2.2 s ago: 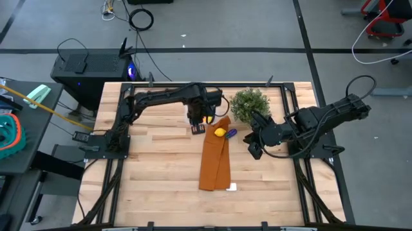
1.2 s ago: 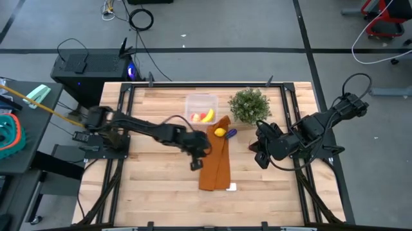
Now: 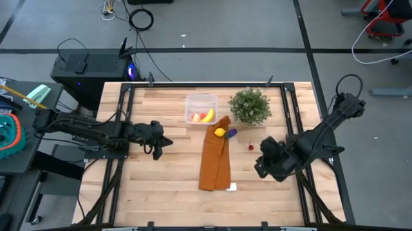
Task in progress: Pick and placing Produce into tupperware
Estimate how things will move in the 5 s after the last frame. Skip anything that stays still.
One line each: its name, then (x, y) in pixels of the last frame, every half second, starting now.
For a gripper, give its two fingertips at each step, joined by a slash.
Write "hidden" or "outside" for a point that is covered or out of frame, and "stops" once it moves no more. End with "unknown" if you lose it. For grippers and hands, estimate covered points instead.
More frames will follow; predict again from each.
robot's right gripper: (257, 161)/(259, 159) (255, 160)/(259, 159) (245, 147)/(257, 147) (247, 146)/(258, 148) (246, 149)/(257, 150) (246, 148)/(256, 149) (246, 148)/(256, 149) (246, 149)/(254, 149) (247, 149)/(253, 149) (248, 148)/(252, 149) (244, 149)/(248, 149)

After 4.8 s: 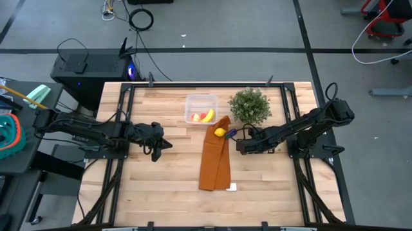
robot's right gripper: (247, 149)/(251, 149) (237, 147)/(241, 147) (222, 139)/(225, 139) (194, 126)/(198, 125) (188, 105)/(191, 104) (192, 102)/(195, 101) (200, 99)/(203, 98) (207, 96)/(209, 93) (211, 99)/(212, 96) (210, 109)/(212, 106) (210, 107)/(211, 104)

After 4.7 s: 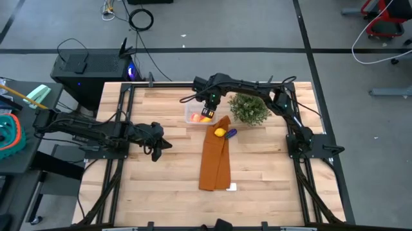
robot's right gripper: (211, 108)/(212, 105) (210, 106)/(211, 103) (210, 106)/(212, 103) (211, 109)/(213, 106) (209, 108)/(211, 105) (209, 112)/(210, 109) (209, 113)/(210, 109) (206, 110)/(208, 104) (213, 121)/(214, 114) (211, 130)/(213, 124) (214, 144)/(215, 137)

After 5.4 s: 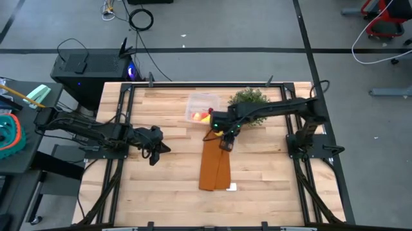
robot's right gripper: (225, 141)/(227, 136) (232, 149)/(231, 142) (233, 145)/(230, 135) (232, 140)/(228, 129) (233, 140)/(229, 129) (234, 141)/(230, 130) (234, 140)/(230, 131) stops

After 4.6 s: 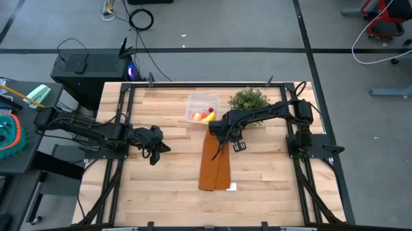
robot's right gripper: (235, 138)/(234, 136) (233, 137)/(233, 137) (232, 142)/(230, 135) (235, 143)/(233, 134) (235, 143)/(233, 135) (236, 145)/(234, 137) (234, 144)/(233, 139) (233, 143)/(232, 138) (220, 144)/(220, 139) (208, 137)/(207, 132) (202, 117)/(201, 112)

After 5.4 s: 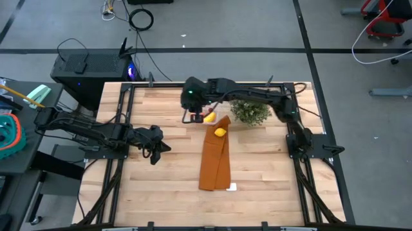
robot's right gripper: (188, 107)/(188, 102) (199, 98)/(200, 93) (200, 99)/(201, 95) (199, 104)/(200, 100) (202, 106)/(203, 103) (202, 107)/(203, 103) (201, 108)/(202, 105) (200, 110)/(202, 106) (204, 116)/(205, 113) (204, 116)/(206, 111) (203, 111)/(205, 105)

